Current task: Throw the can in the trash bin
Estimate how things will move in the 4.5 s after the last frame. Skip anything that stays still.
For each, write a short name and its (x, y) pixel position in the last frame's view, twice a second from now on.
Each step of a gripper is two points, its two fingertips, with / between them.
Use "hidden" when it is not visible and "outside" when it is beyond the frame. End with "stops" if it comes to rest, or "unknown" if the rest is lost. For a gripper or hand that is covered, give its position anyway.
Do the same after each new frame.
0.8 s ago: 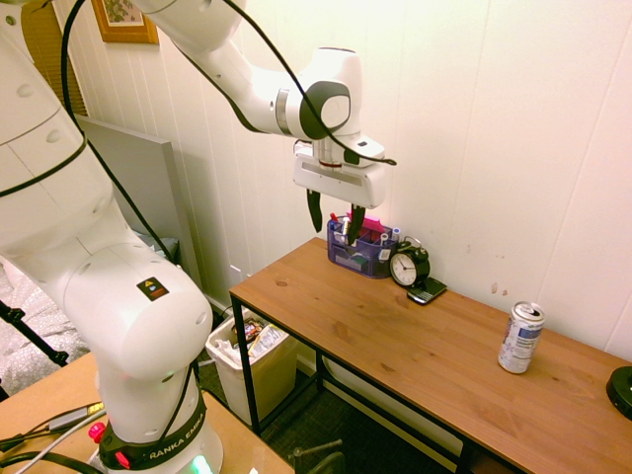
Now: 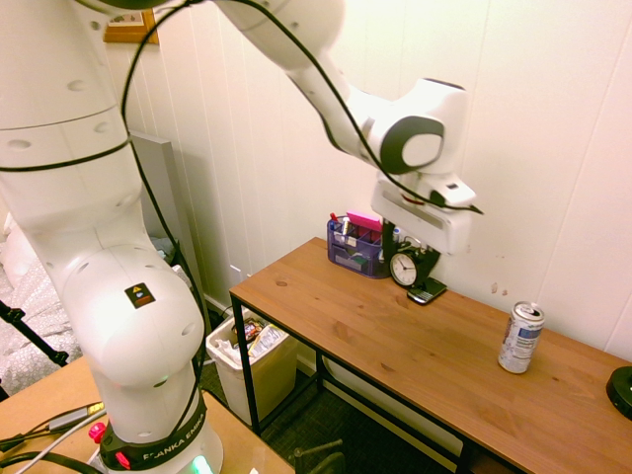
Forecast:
white and blue drink can: (520, 338) (520, 338) (520, 338) (520, 338) (523, 338) (491, 313) (405, 263) (293, 207) (243, 196) (249, 256)
gripper: (427, 289)/(397, 267) (494, 331)/(467, 304) (525, 342)/(498, 315) (530, 349)/(504, 323) (533, 348)/(510, 325) (524, 336)/(510, 324) (381, 231)/(368, 225) (289, 192)/(277, 189) (248, 197)/(236, 194) (244, 202)/(228, 199)

